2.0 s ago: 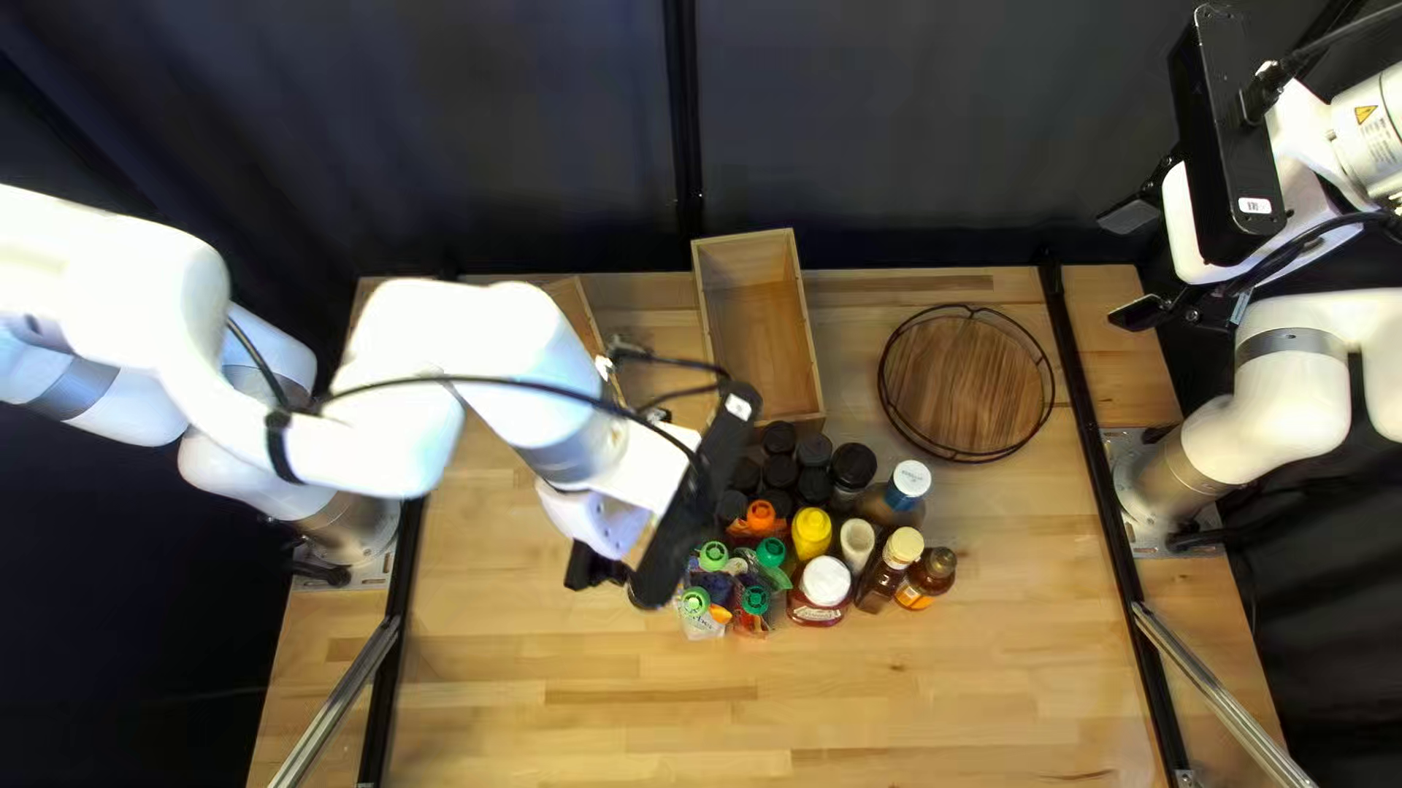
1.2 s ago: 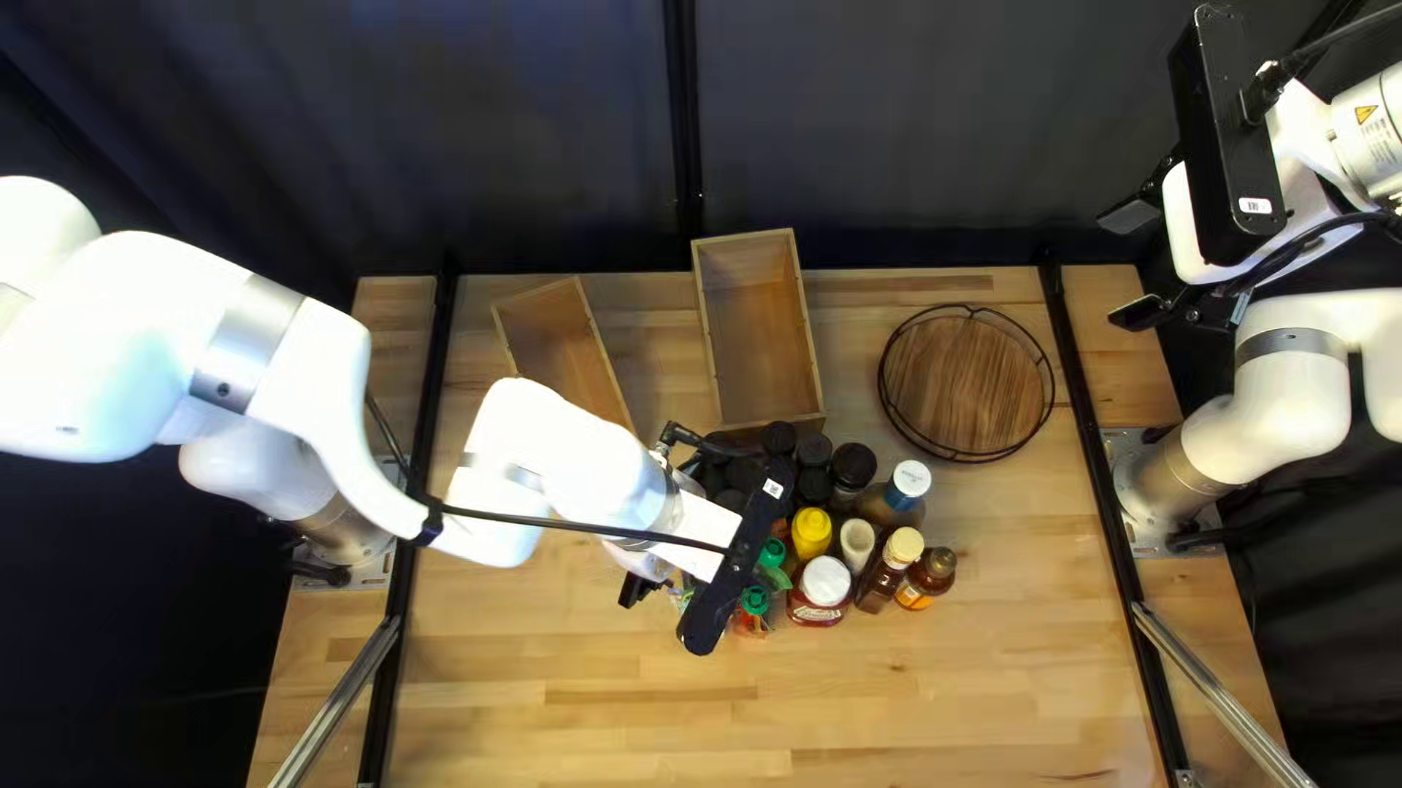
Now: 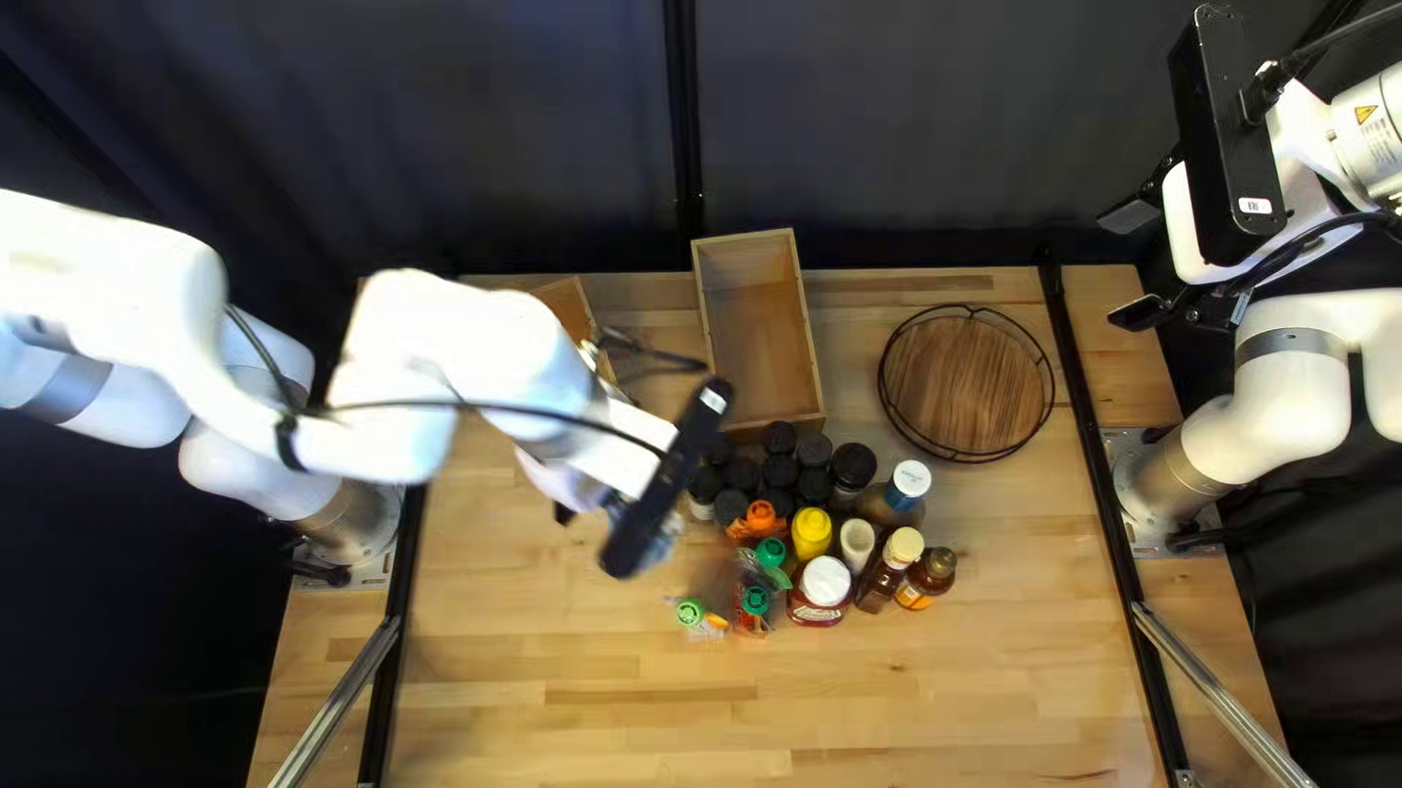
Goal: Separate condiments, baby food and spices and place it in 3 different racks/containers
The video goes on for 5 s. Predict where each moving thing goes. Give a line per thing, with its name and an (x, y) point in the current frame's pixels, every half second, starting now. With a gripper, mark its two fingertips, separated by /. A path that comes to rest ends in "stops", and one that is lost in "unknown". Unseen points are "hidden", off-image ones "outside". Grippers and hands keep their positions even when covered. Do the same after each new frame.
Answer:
blue baby food pouch with green cap: (648, 538) (564, 420) (557, 375) (564, 367) (564, 369) (563, 370) hidden (563, 370) (563, 370) hidden hidden
robot's left gripper: (610, 473)/(610, 473) (526, 353)/(526, 353) (534, 320)/(534, 320) (539, 318)/(539, 318) (551, 290)/(528, 344) (548, 273)/(523, 337) (615, 397)/(581, 473) (662, 519)/(632, 602) (694, 563)/(669, 643) (696, 613)/(696, 613) (641, 556)/(641, 556)

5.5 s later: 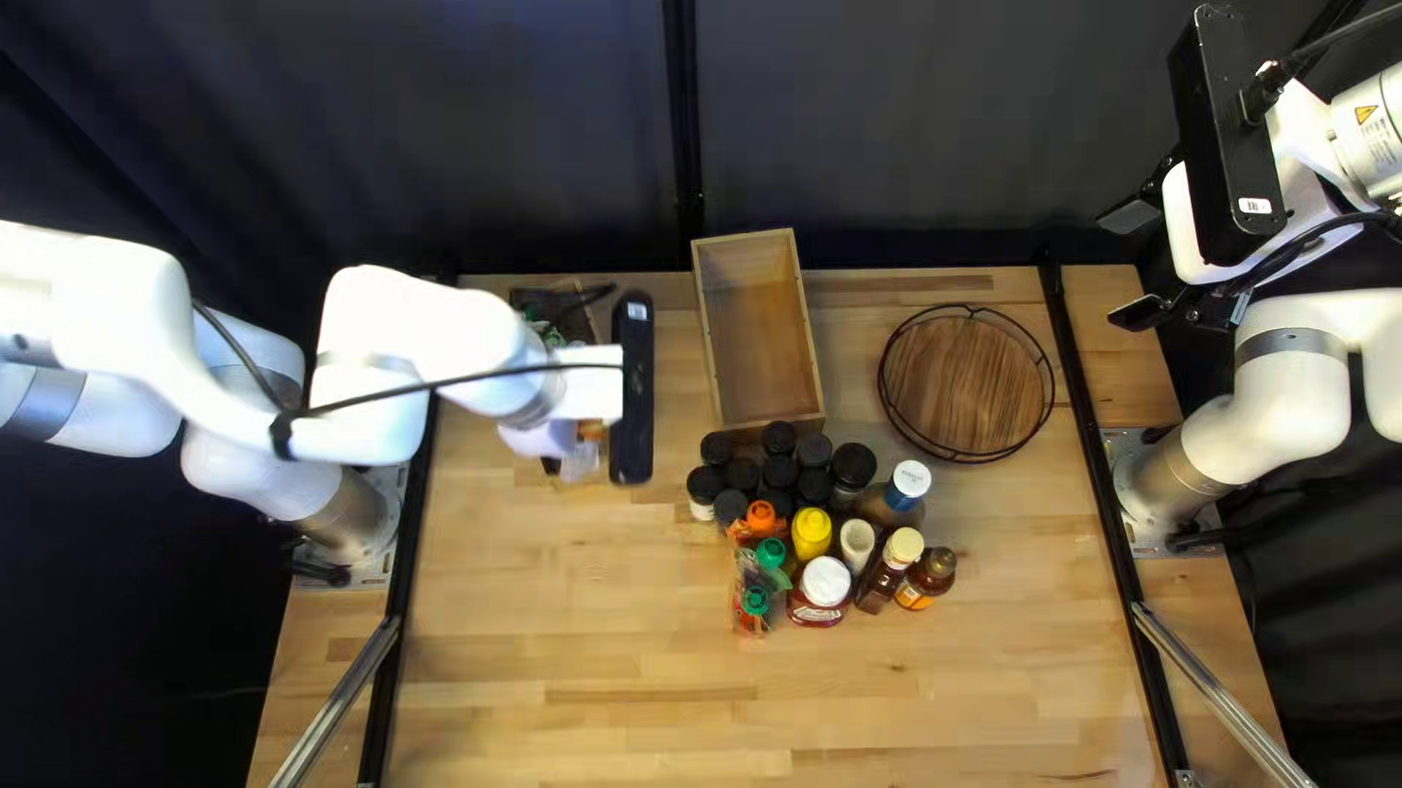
pale baby food pouch with lime cap: (574, 455) (570, 435) (566, 415) (563, 398) hidden (561, 396) hidden hidden hidden hidden hidden
baby food pouch with orange cap: (756, 530) (756, 530) (756, 530) (756, 530) (756, 530) (756, 530) (753, 529) (742, 528) (731, 526) (667, 482) (591, 428)
robot's left gripper: (571, 418)/(571, 418) (569, 378)/(569, 378) (558, 350)/(558, 350) (549, 336)/(571, 404) (609, 397)/(603, 474) (718, 456)/(684, 526) (767, 462)/(729, 527) (765, 517)/(765, 517) (745, 506)/(745, 506) (650, 454)/(650, 454) (583, 401)/(583, 401)

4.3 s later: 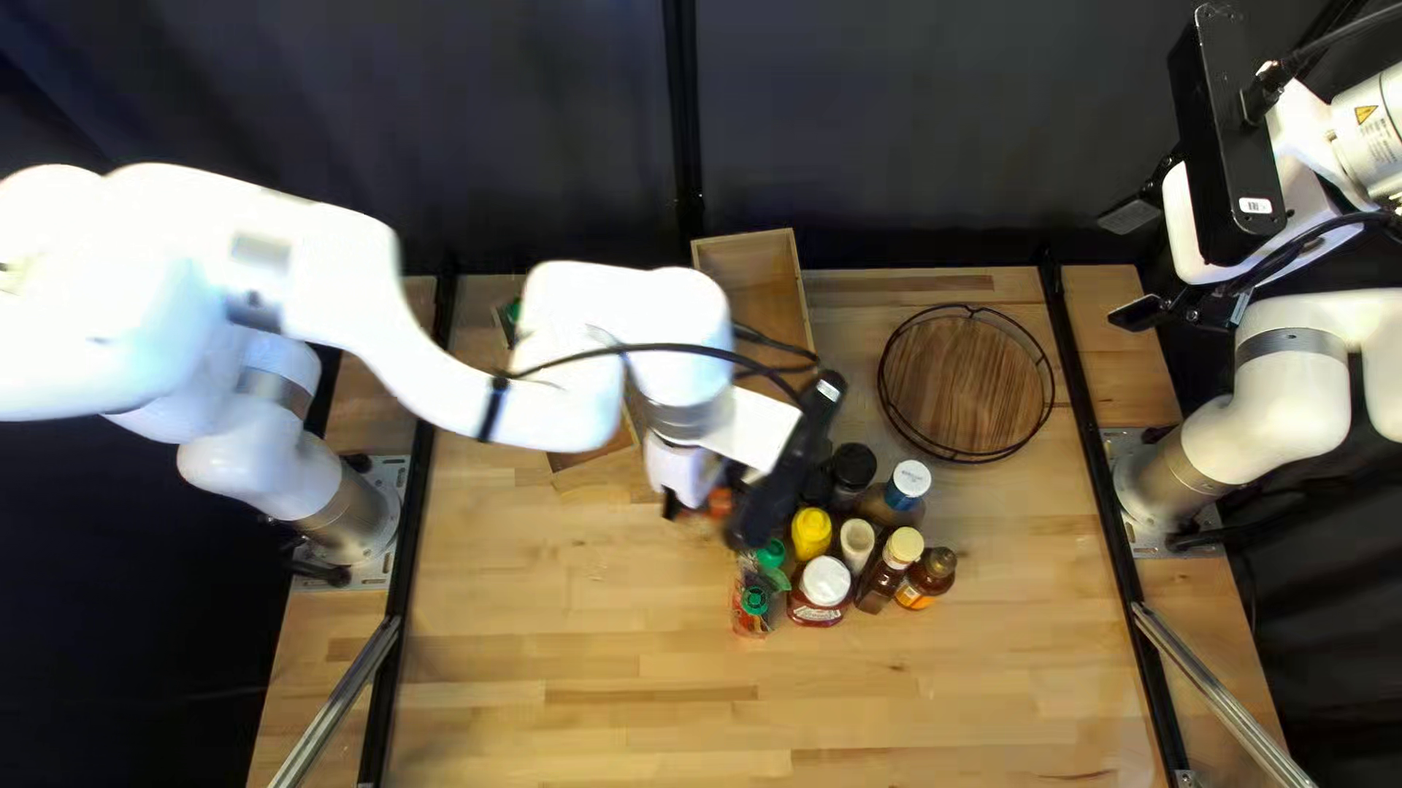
baby food pouch with orange cap: (714, 512) (607, 443) (576, 411) (579, 405) (582, 399) (586, 394) hidden hidden (585, 379) stops
robot's left gripper: (701, 483)/(701, 483) (601, 416)/(601, 416) (574, 382)/(574, 382) (576, 372)/(576, 372) (575, 362)/(575, 362) (552, 335)/(604, 380) (582, 368)/(617, 432) (704, 469)/(684, 544) (780, 518)/(759, 588) (777, 522)/(779, 596) (776, 560)/(776, 560)

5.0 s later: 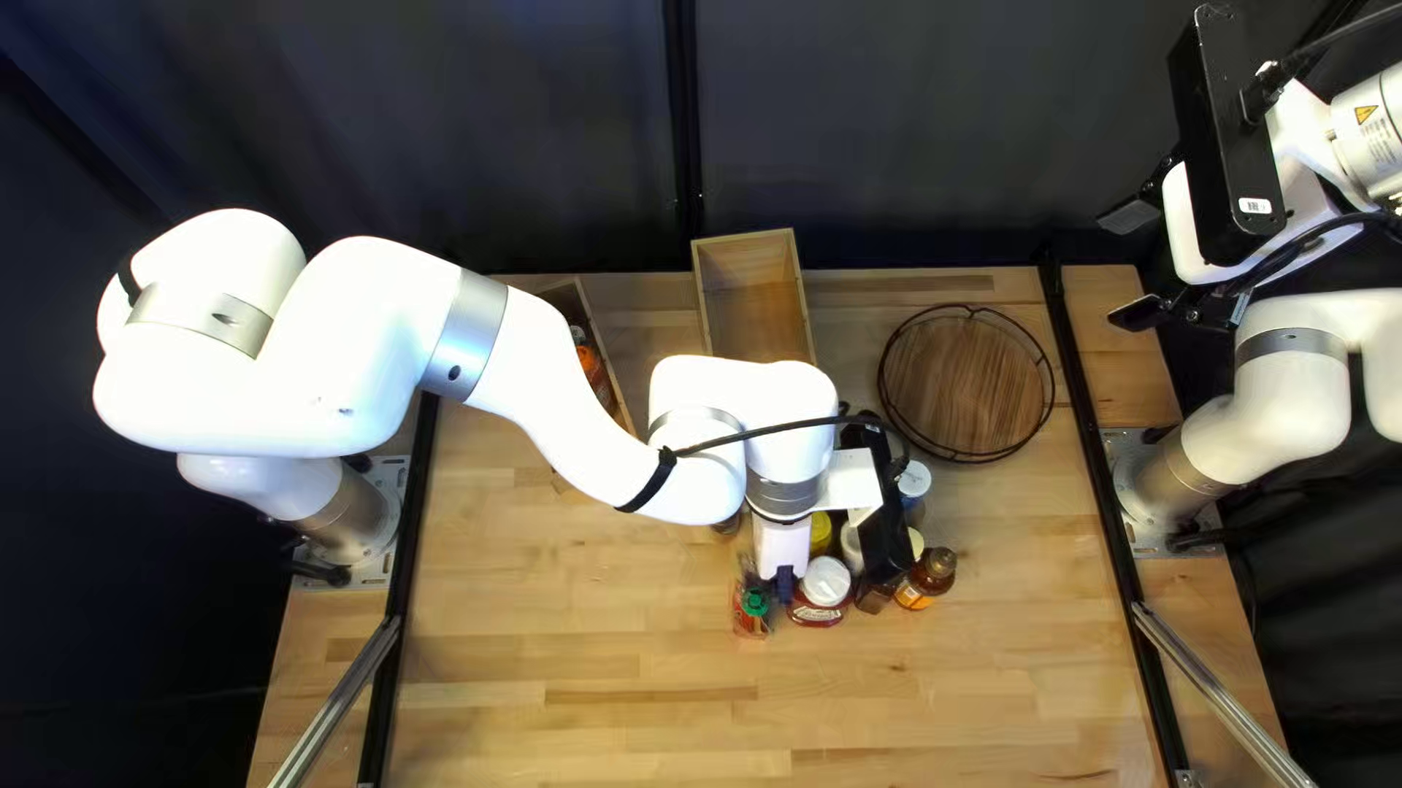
green baby food pouch with green cap: (765, 567) (756, 563) (677, 468) (599, 442) (559, 421) (562, 415) (584, 424) (607, 431) hidden hidden (600, 425)
robot's left gripper: (776, 560)/(776, 560) (758, 536)/(758, 536) (667, 443)/(667, 443) (564, 412)/(564, 412) (550, 397)/(550, 397) (553, 393)/(553, 393) (558, 358)/(556, 427) (604, 400)/(594, 478) (697, 497)/(668, 577) (766, 551)/(726, 626) (765, 598)/(765, 598)

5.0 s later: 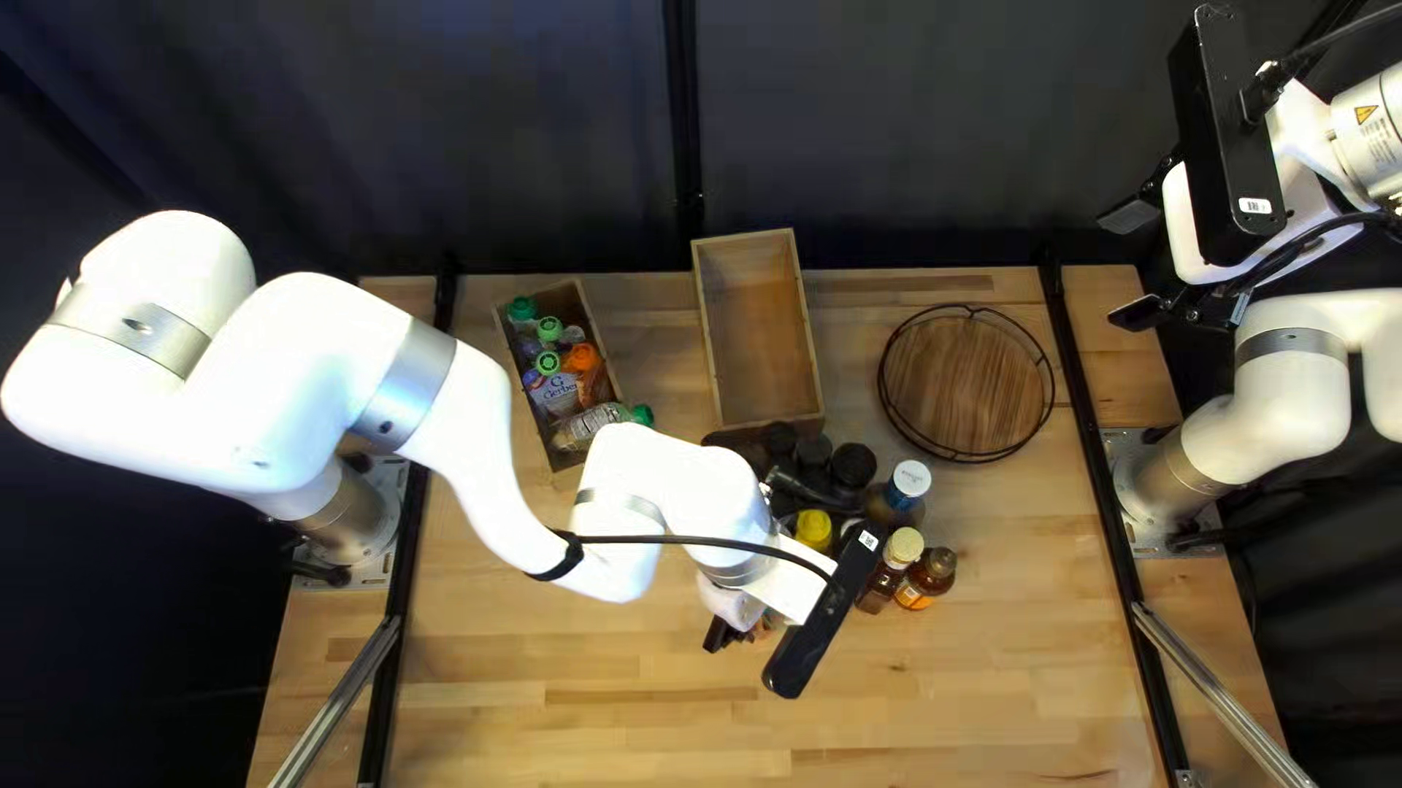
red baby food pouch with green cap: (751, 611) (690, 557) (629, 503) (568, 449) (559, 429) (554, 410) stops
robot's left gripper: (765, 597)/(765, 597) (743, 598)/(743, 598) (652, 528)/(652, 528) (564, 420)/(564, 420) (548, 364)/(548, 364) (565, 326)/(532, 392) (583, 350)/(556, 420) (585, 344)/(577, 428) (458, 213)/(452, 309) (423, 213)/(423, 305) (423, 211)/(423, 303)

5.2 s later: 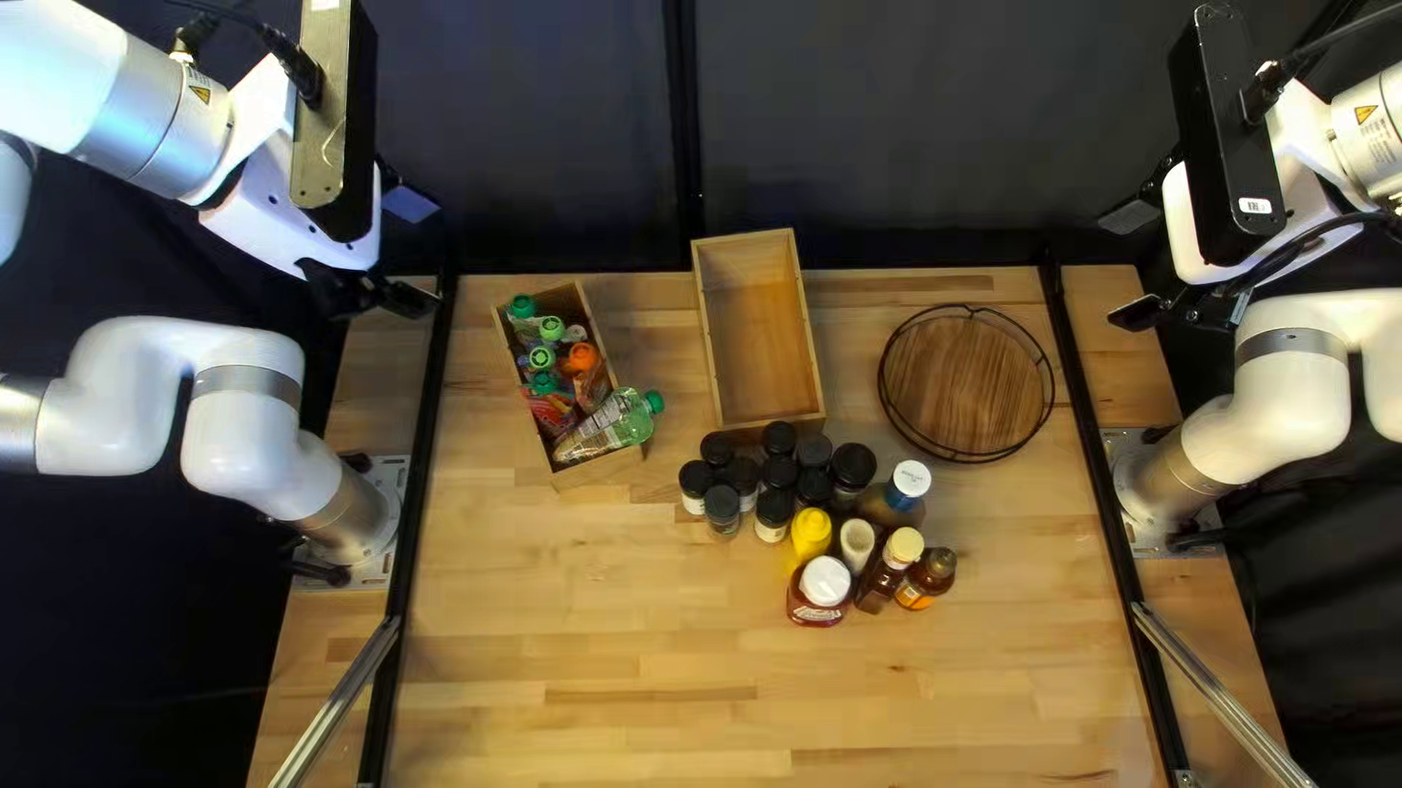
sauce bottle with blue and white cap: (896, 497) (896, 497) (896, 497) (896, 497) (896, 497) (896, 497) (896, 497) (892, 484) (873, 421) (853, 358) (813, 300)
robot's right gripper: (1123, 314)/(1110, 222) (1123, 314)/(1110, 222) (1069, 351)/(1052, 257) (996, 494)/(969, 396) (994, 525)/(960, 435) (956, 513)/(908, 438) (939, 513)/(891, 444) (908, 484)/(906, 481) (951, 454)/(950, 454) (932, 326)/(932, 326) (817, 232)/(817, 232)

